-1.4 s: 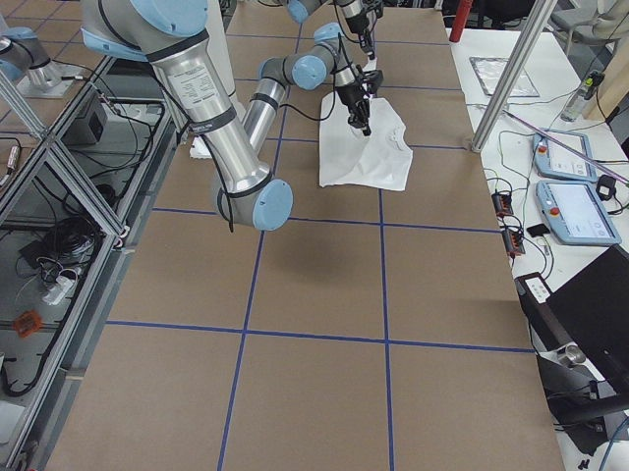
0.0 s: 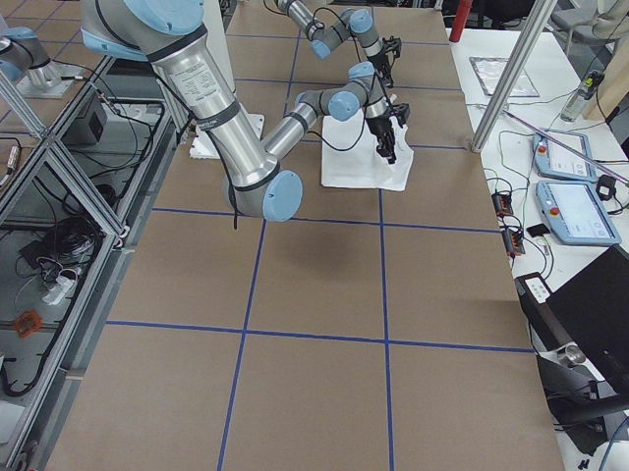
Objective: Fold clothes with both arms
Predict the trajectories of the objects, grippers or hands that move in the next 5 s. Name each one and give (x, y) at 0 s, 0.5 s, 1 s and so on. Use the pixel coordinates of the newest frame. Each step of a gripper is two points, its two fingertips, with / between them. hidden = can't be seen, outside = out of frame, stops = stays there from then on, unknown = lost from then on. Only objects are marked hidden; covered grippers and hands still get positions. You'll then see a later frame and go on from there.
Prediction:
white shirt: (366, 143) (366, 143) (366, 143) (366, 143) (364, 141) (367, 126) (371, 110) (378, 111) (385, 111) (392, 112) (392, 112)
robot's left gripper: (391, 86)/(391, 87) (375, 76)/(371, 87) (345, 90)/(341, 98) (333, 100)/(330, 106) (331, 101)/(331, 101) (347, 79)/(347, 80) (395, 67)/(395, 67) (429, 74)/(429, 75) (426, 67)/(423, 75) (421, 60)/(416, 73) (419, 58)/(413, 71)
robot's right gripper: (393, 161)/(392, 163) (395, 152)/(391, 165) (394, 148)/(390, 163) (393, 147)/(390, 162) (392, 146)/(389, 162) (389, 144)/(385, 160) (384, 139)/(380, 155) (378, 133)/(373, 149) (377, 124)/(369, 140) (389, 123)/(378, 137) (392, 129)/(383, 142)

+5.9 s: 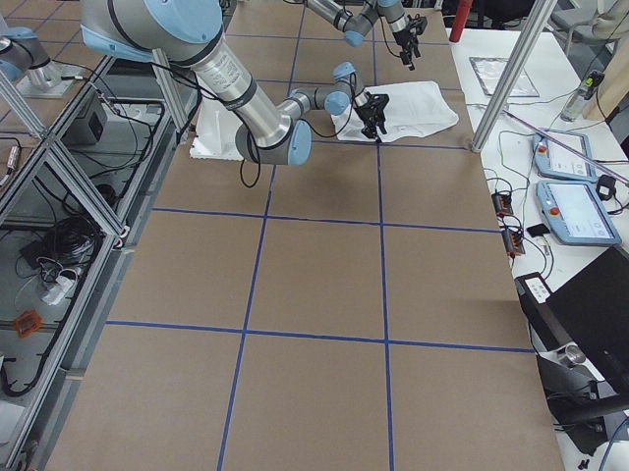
white shirt: (392, 112) (392, 110) (384, 121) (373, 137) stops
robot's right gripper: (385, 134)/(379, 143) (382, 136)/(382, 136) (369, 139)/(369, 139) (347, 155)/(347, 156) (354, 140)/(348, 152) (364, 126)/(358, 138) (358, 132)/(353, 141) (350, 136)/(346, 144) (347, 141)/(344, 148) (342, 148)/(340, 153) (333, 166)/(331, 171)

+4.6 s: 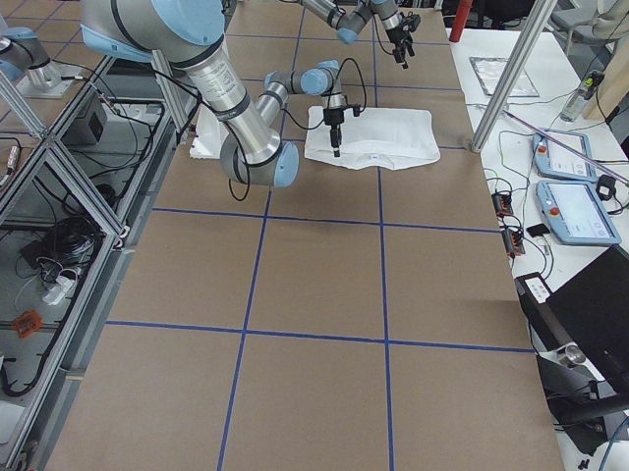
robot's left gripper: (412, 57)/(406, 69) (412, 57)/(406, 69) (405, 60)/(399, 70) (368, 72)/(363, 78) (331, 88)/(329, 93) (317, 104)/(316, 110) (317, 109)/(317, 115) stops
robot's right gripper: (339, 152)/(338, 157) (331, 170)/(330, 175) (334, 150)/(333, 160) (329, 135)/(328, 152) (328, 140)/(324, 160) (328, 140)/(324, 160) (328, 139)/(324, 160) (328, 140)/(324, 160) (328, 141)/(324, 161) (328, 140)/(321, 160) (322, 135)/(310, 150)

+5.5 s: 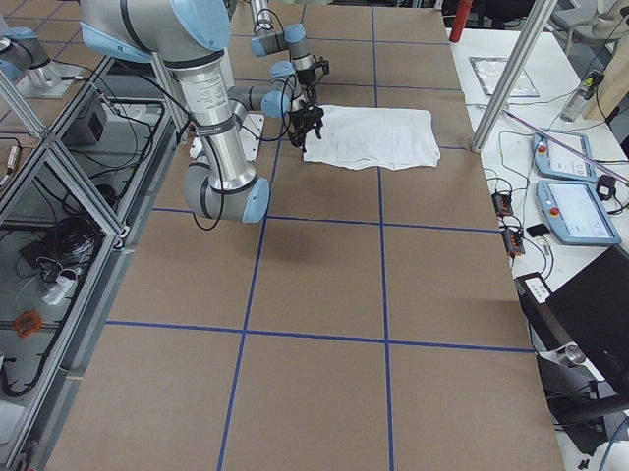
white shirt: (371, 137) (371, 137) (371, 137) (372, 137) (372, 137) (374, 137) (369, 136) (355, 136) (344, 136) (350, 137) (356, 139)
robot's left gripper: (317, 112)/(317, 112) (317, 112)/(317, 112) (317, 112)/(317, 112) (317, 112)/(317, 112) (317, 112)/(317, 112) (317, 110)/(317, 111) (313, 104)/(313, 104) (306, 89)/(306, 89) (300, 79)/(300, 79) (326, 83)/(326, 83) (362, 89)/(362, 89)
robot's right gripper: (319, 140)/(305, 152) (317, 143)/(303, 154) (318, 146)/(304, 156) (318, 149)/(305, 159) (319, 149)/(310, 155) (319, 150)/(318, 151) (322, 147)/(320, 148) (299, 127)/(297, 128) (298, 121)/(296, 122) (322, 122)/(320, 123) (353, 132)/(351, 134)

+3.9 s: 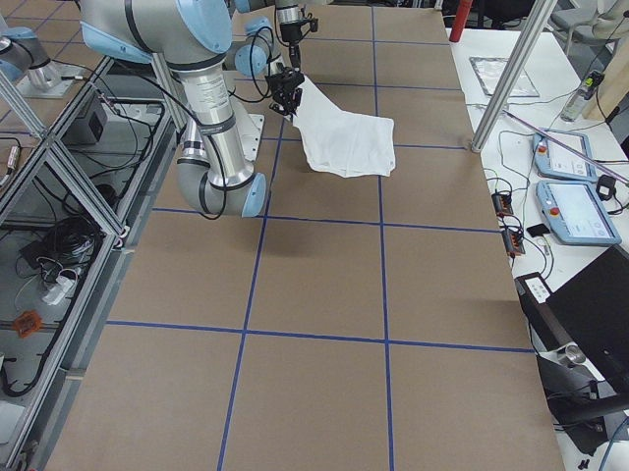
white shirt: (343, 135) (349, 137) (355, 138) (360, 140) (364, 142) (367, 143) (368, 144) (368, 144) (372, 147) (377, 150) (380, 151)
robot's left gripper: (299, 78)/(299, 79) (322, 82)/(322, 83) (358, 87)/(358, 88) (376, 100)/(376, 100) (386, 108)/(386, 109) (388, 103)/(388, 107) (386, 90)/(381, 101) (386, 87)/(381, 98) (384, 84)/(379, 95) (383, 88)/(379, 99) (392, 104)/(390, 116)
robot's right gripper: (296, 121)/(294, 122) (318, 121)/(317, 123) (349, 130)/(348, 132) (372, 139)/(371, 141) (379, 145)/(377, 147) (386, 137)/(377, 146) (374, 132)/(362, 145) (379, 146)/(369, 158) (400, 163)/(392, 173) (413, 153)/(406, 164) (412, 145)/(407, 158)

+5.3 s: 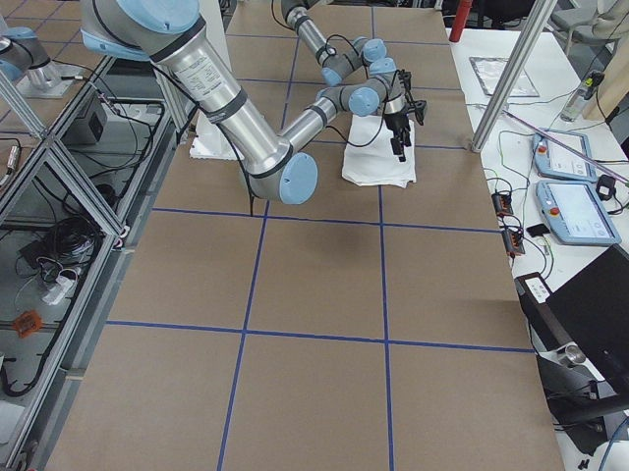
robot's left gripper: (395, 112)/(394, 125) (399, 115)/(399, 129) (410, 107)/(412, 121) (407, 93)/(406, 106) (386, 51)/(379, 63) (383, 2)/(374, 13) outside outside outside stops
robot's right gripper: (408, 147)/(403, 161) (406, 150)/(401, 164) (405, 151)/(401, 165) (404, 152)/(401, 167) (404, 175)/(406, 194) (405, 230)/(414, 256) (347, 303)/(353, 338) (329, 309)/(330, 346) stops

